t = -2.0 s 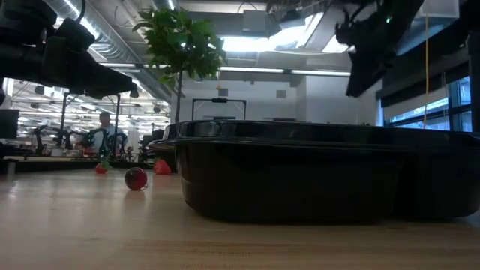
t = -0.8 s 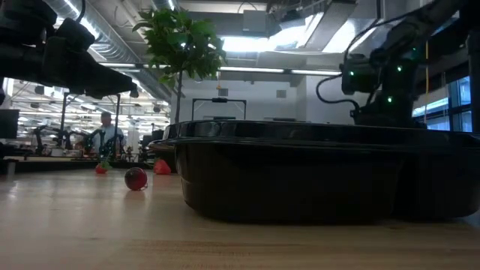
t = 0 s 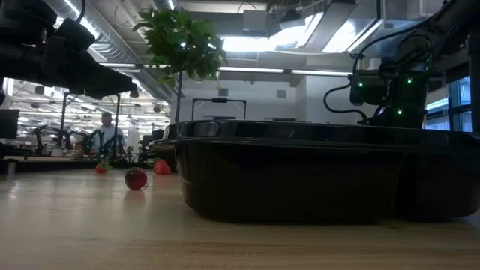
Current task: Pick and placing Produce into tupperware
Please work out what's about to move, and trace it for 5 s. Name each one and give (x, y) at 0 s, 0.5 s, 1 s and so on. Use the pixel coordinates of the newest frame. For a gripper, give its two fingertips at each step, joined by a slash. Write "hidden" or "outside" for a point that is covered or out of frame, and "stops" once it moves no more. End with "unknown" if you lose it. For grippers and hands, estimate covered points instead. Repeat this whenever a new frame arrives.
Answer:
red strawberry with green leaves: hidden hidden hidden hidden (290, 56) (259, 38) (263, 104) hidden hidden hidden hidden
robot's right gripper: (393, 189)/(399, 189) (395, 189)/(396, 188) (395, 188)/(395, 188) (352, 152)/(352, 152) (300, 68)/(300, 68) (275, 63)/(274, 63) (285, 136)/(285, 136) (292, 182)/(292, 182) (294, 181)/(291, 182) (295, 175)/(290, 178) (278, 100)/(270, 109)

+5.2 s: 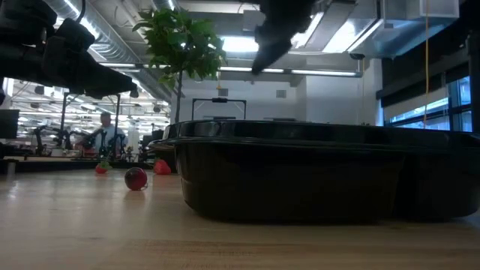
robot's right gripper: (259, 66)/(255, 76) (250, 107)/(253, 111) (242, 140)/(245, 142) (241, 158)/(245, 159) (245, 184)/(248, 183) (247, 185)/(248, 185) (247, 182)/(248, 181) (256, 139)/(256, 139) (281, 96)/(279, 99) (284, 151)/(280, 153) (291, 193)/(286, 193)

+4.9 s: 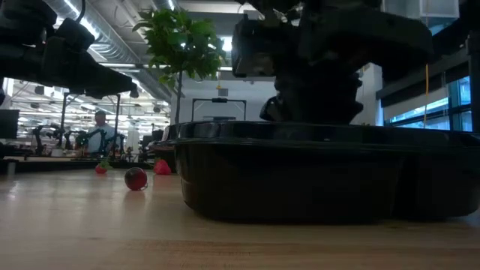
robot's right gripper: (291, 192)/(287, 192) (293, 193)/(285, 193) (307, 157)/(294, 161) (297, 54)/(287, 65) (251, 61)/(250, 67) (207, 125)/(212, 126) (202, 160)/(209, 157) (214, 180)/(221, 177) (218, 182)/(222, 181) (221, 164)/(224, 163) (259, 32)/(258, 42)

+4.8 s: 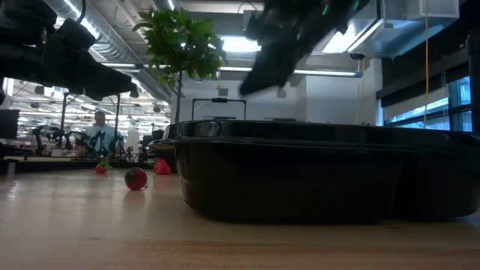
robot's right gripper: (240, 91)/(241, 95) outside (292, 54)/(285, 67) (284, 128)/(277, 134) (282, 164)/(274, 165) (285, 164)/(274, 166) (296, 101)/(285, 107) (298, 44)/(301, 48) (340, 90)/(348, 90) (344, 124)/(357, 126) (348, 144)/(368, 144)

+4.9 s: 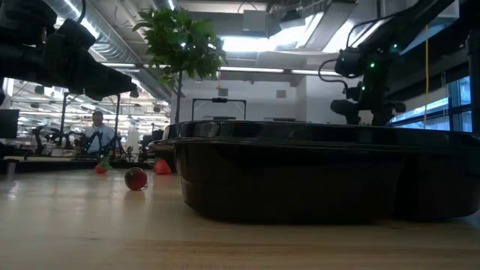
robot's right gripper: (350, 141)/(370, 141) (349, 163)/(369, 163) (356, 167)/(371, 166) (365, 164)/(379, 163) (361, 162)/(379, 161) (359, 166)/(381, 164) (356, 168)/(375, 167) (359, 169)/(375, 167) (358, 175)/(374, 173) (364, 176)/(376, 175) (366, 176)/(375, 175)

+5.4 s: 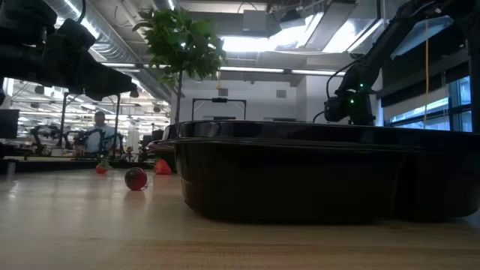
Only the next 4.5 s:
robot's right gripper: (364, 175)/(373, 174) (359, 176)/(373, 174) (363, 186)/(376, 184) (366, 185)/(374, 184) (365, 174)/(372, 172) (340, 146)/(346, 145) (294, 106)/(296, 111) (253, 79)/(248, 93) (276, 160)/(268, 167) (279, 166)/(269, 171)

